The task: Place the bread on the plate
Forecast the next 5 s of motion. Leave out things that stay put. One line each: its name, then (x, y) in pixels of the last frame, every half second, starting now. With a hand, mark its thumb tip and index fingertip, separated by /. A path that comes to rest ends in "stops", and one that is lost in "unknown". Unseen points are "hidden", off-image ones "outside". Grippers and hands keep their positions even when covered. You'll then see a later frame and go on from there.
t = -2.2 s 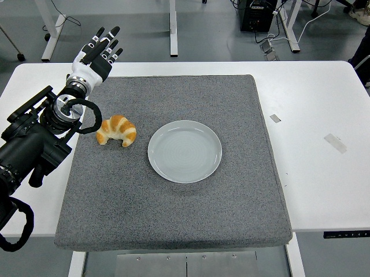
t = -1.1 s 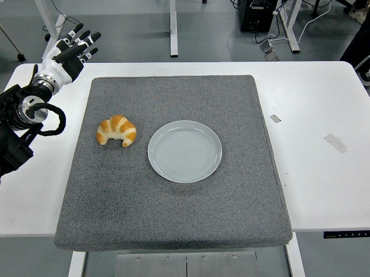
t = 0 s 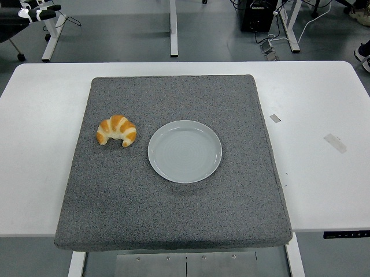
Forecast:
golden croissant: (117, 130) (117, 130) (117, 130) (117, 130) (117, 130) (117, 130) (117, 130) (115, 135) (111, 133) (115, 113) (123, 87)
black and white robot hand: (55, 14)/(60, 7) (85, 81)/(101, 31) (91, 112)/(116, 67) (102, 128)/(129, 88) (104, 138)/(131, 101) (102, 144)/(128, 111) (106, 148)/(131, 121) (110, 142)/(129, 127) (110, 135)/(126, 125) (115, 116)/(130, 105) (123, 90)/(138, 78)

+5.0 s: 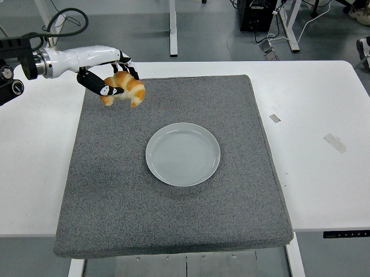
golden croissant: (123, 88) (128, 65) (171, 83) (192, 113) (188, 134) (182, 145) (179, 151) stops
black and white robot hand: (123, 91)/(138, 79) (128, 68)/(144, 55) (171, 85)/(189, 74) (192, 114)/(210, 106) (188, 135)/(205, 129) (183, 146)/(200, 140) (180, 152)/(196, 146) (179, 153)/(195, 148) (176, 158)/(205, 139) (179, 144)/(209, 112) (185, 124)/(209, 79)

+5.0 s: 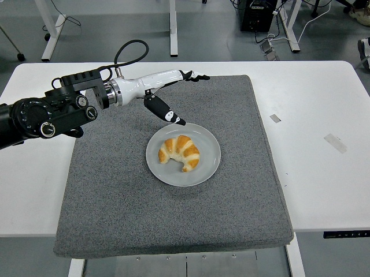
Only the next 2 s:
black and white robot hand: (185, 123)/(209, 78) (152, 58)/(150, 8) (108, 17)/(93, 5) (77, 6)/(59, 0) (82, 7)/(60, 4)

